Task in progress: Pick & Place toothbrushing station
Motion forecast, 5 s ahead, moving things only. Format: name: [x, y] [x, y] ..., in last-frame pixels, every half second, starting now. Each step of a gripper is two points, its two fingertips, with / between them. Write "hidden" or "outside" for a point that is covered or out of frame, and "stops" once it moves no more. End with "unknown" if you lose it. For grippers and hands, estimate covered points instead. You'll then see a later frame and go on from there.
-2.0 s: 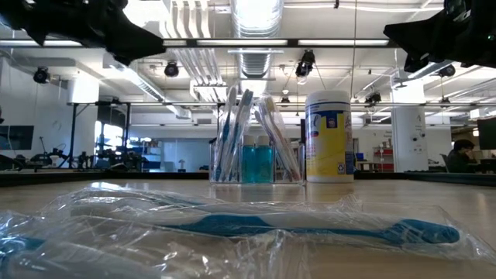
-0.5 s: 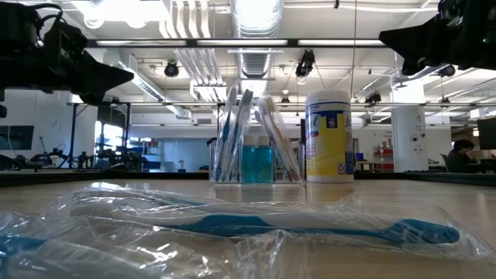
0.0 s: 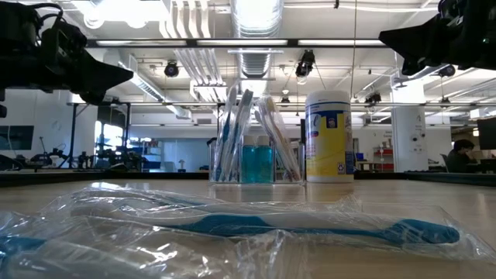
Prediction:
wrapped blue and white toothbrush: [178, 205] [178, 205] [178, 205] [178, 205] [178, 205] [178, 205] [181, 204] [182, 182] [180, 128] [181, 65] [209, 5]
wrapped blue and white toothbrush: [265, 224] [265, 224] [265, 224] [265, 224] [265, 224] [265, 224] [285, 223] [294, 220] [280, 215] [274, 213] [274, 213]
robot's right gripper: [378, 36]/[378, 36] [374, 43]/[374, 44] [374, 42]/[373, 42] [344, 43]/[344, 43] [254, 56]/[254, 58] [149, 101]/[178, 115] [157, 200]/[198, 194] [195, 222]/[203, 219] [183, 157]/[184, 156] [163, 40]/[164, 40] outside

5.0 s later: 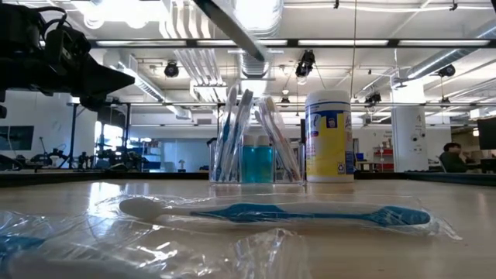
wrapped blue and white toothbrush: [209, 5] [274, 13] [295, 2] [293, 1] [291, 1] [291, 1] [289, 1] [288, 1] [286, 1] [284, 2] [281, 3]
robot's left gripper: [130, 86]/[130, 85] [131, 87]/[131, 87] [131, 91]/[131, 91] [131, 92]/[131, 92] [131, 92]/[131, 92] [127, 86]/[127, 86] [127, 55]/[125, 53] [163, 27]/[151, 12] outside outside outside

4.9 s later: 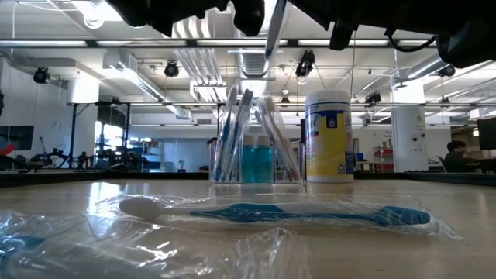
wrapped blue and white toothbrush: [281, 2] [281, 3] [277, 4] [273, 3] [271, 5] [235, 11] [156, 22] [113, 36] [119, 49] [120, 50] [124, 45]
robot's left gripper: outside outside outside outside outside outside outside [117, 27]/[115, 26] [131, 50]/[130, 49] stops
robot's right gripper: outside outside outside outside outside outside outside [320, 8]/[319, 14] [342, 29]/[342, 30] [362, 30]/[362, 30] [374, 58]/[374, 58]

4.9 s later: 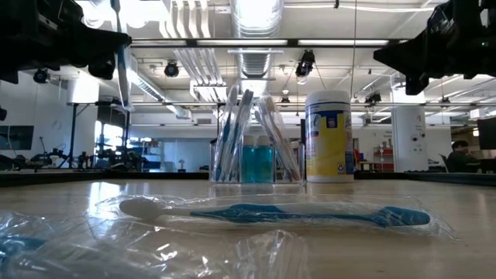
wrapped blue and white toothbrush: [121, 50] [136, 24] [175, 55] [215, 87] [222, 112] [224, 127] [223, 133] [221, 133] stops
robot's left gripper: [131, 47]/[129, 46] [149, 26]/[148, 25] [218, 31]/[218, 30] [226, 71]/[226, 70] [227, 95]/[227, 95] [228, 115]/[227, 115] [227, 119]/[227, 118] [226, 111]/[224, 106] [196, 78]/[189, 69] [144, 45]/[144, 45] [131, 66]/[131, 66]

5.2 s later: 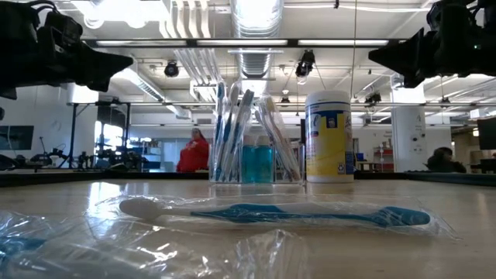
wrapped blue and white toothbrush: [274, 213] [274, 213] [274, 213] [274, 213] [274, 213] [273, 211] [264, 186] [251, 72] [243, 3] hidden hidden
robot's right gripper: [368, 56]/[368, 56] [324, 48]/[324, 48] [309, 43]/[309, 43] [282, 70]/[284, 87] [270, 158]/[270, 169] [270, 220]/[269, 215] [280, 228]/[276, 224] [255, 153]/[255, 153] outside outside outside

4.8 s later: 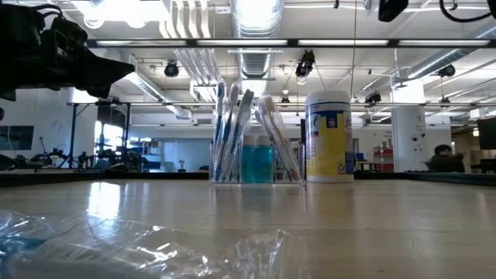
wrapped blue and white toothbrush: hidden [405, 2] [404, 4] [402, 7] [401, 12] [401, 18] [400, 24] [399, 26] [389, 21] [355, 7] [296, 20]
robot's left gripper: [132, 74]/[131, 74] [132, 75]/[131, 75] [132, 76]/[131, 75] [133, 76]/[132, 76] [133, 76]/[132, 76] [133, 76]/[132, 76] [133, 78]/[132, 78] [133, 79]/[132, 78] [133, 74]/[132, 73] [129, 34]/[128, 32] outside
robot's right gripper: outside outside outside [400, 1]/[400, 1] [399, 5]/[399, 6] [398, 14]/[397, 15] [397, 17]/[397, 17] [394, 22]/[394, 22] [391, 19]/[391, 19] outside [281, 16]/[281, 16]

